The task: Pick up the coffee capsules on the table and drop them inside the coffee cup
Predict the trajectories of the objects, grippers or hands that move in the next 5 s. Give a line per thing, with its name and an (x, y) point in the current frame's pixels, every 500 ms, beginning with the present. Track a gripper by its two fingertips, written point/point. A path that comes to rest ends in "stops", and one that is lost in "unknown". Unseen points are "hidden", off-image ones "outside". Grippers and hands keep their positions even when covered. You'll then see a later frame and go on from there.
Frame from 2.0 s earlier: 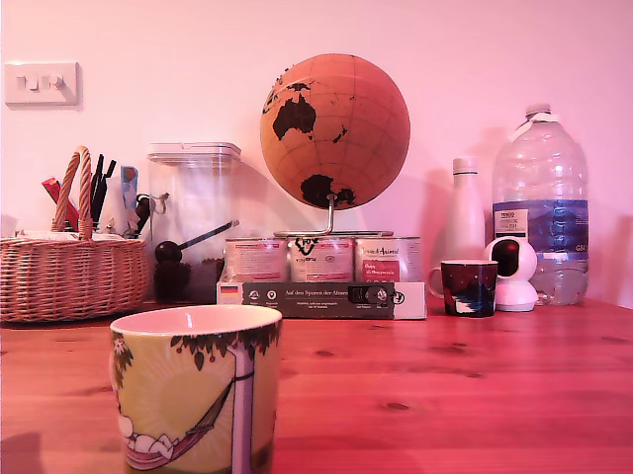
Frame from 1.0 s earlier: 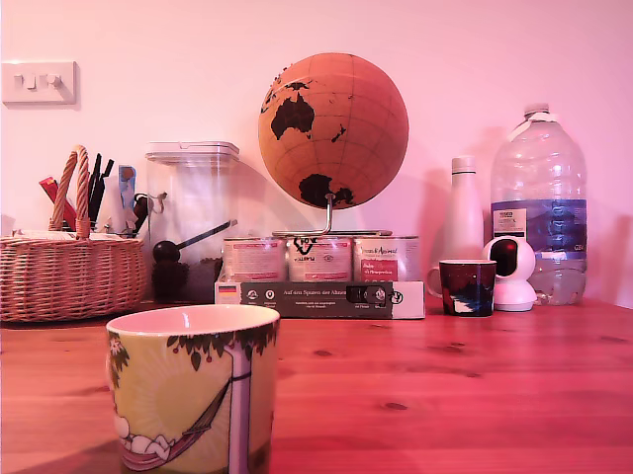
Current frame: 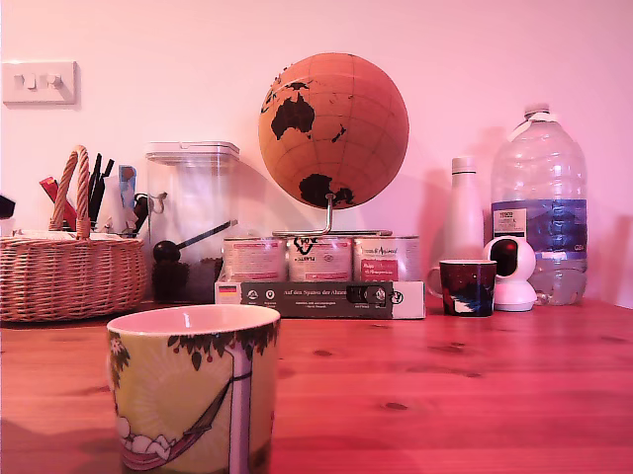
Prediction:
black robot gripper: (13, 209)/(9, 208) (22, 238)/(18, 237) (38, 262)/(34, 260) (73, 264)/(68, 263) (109, 286)/(104, 284) (142, 315)/(136, 311) (160, 334)/(156, 325) (190, 367)/(187, 353) (212, 377)/(209, 361) (223, 378)/(222, 363) (229, 378)/(228, 365)

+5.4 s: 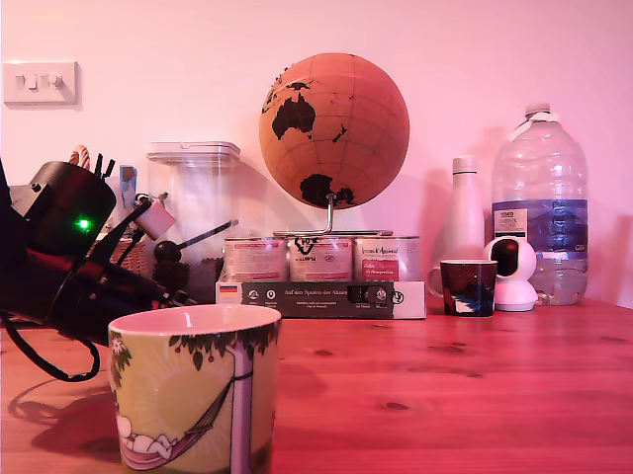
blue coffee capsule: hidden hidden (182, 273) (170, 251) (136, 198) (129, 179) (138, 171) (151, 183) (141, 241) (139, 253) (139, 253)
black robot gripper: (234, 378)/(233, 366) (222, 343)/(216, 335) (207, 298)/(195, 296) (188, 260)/(172, 260) (155, 207)/(138, 212) (154, 190)/(135, 197) (166, 185)/(145, 193) (181, 197)/(159, 206) (170, 255)/(149, 260) (168, 267)/(147, 271) (168, 267)/(147, 271)

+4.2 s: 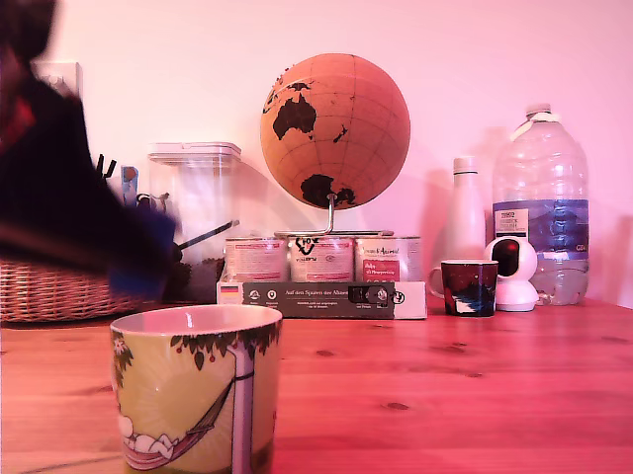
cream coffee capsule: hidden hidden hidden hidden (63, 451) (78, 440) stops
black robot gripper: (168, 267)/(147, 271) (168, 267)/(147, 271) (168, 267)/(147, 271) (231, 236)/(187, 255) (239, 207)/(221, 214) (218, 220)/(206, 224) (195, 186)/(184, 190) (109, 146)/(101, 150) (42, 220)/(38, 221) (6, 277)/(17, 267) (12, 327)/(36, 302)

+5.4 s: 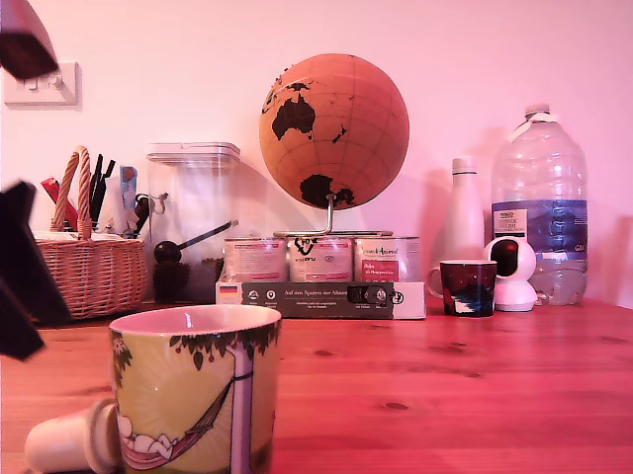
cream coffee capsule: (78, 440) (78, 440) (78, 440) (78, 440) (74, 441) (56, 442) (37, 443) (18, 440) (10, 394) (49, 240) (136, 199)
black robot gripper: (36, 353)/(63, 320) (59, 397)/(85, 356) (57, 430)/(85, 387) (49, 461)/(77, 410) (39, 472)/(65, 416) (25, 472)/(42, 417) (11, 472)/(20, 419) (0, 469)/(2, 417) (4, 417)/(4, 380) (22, 255)/(25, 243) (120, 213)/(119, 206)

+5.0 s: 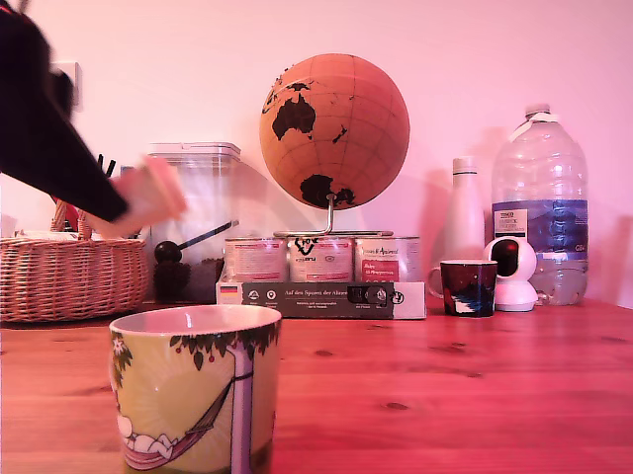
cream coffee capsule: (136, 199) (186, 238) (198, 249) (206, 258) (214, 276) hidden hidden hidden hidden hidden hidden
black robot gripper: (120, 213)/(119, 206) (172, 252)/(170, 242) (185, 255)/(181, 247) (192, 267)/(187, 258) (201, 266)/(191, 260) (207, 263)/(187, 267) (206, 258)/(191, 260) (238, 156)/(228, 158) (240, 144)/(234, 146) (217, 155)/(212, 155) (178, 177)/(173, 177)

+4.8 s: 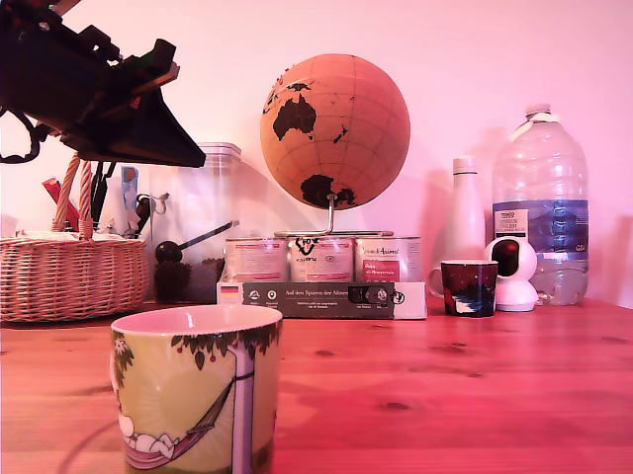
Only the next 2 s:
black robot gripper: (203, 161)/(198, 161) (141, 202)/(136, 201) (69, 245)/(64, 244) outside outside

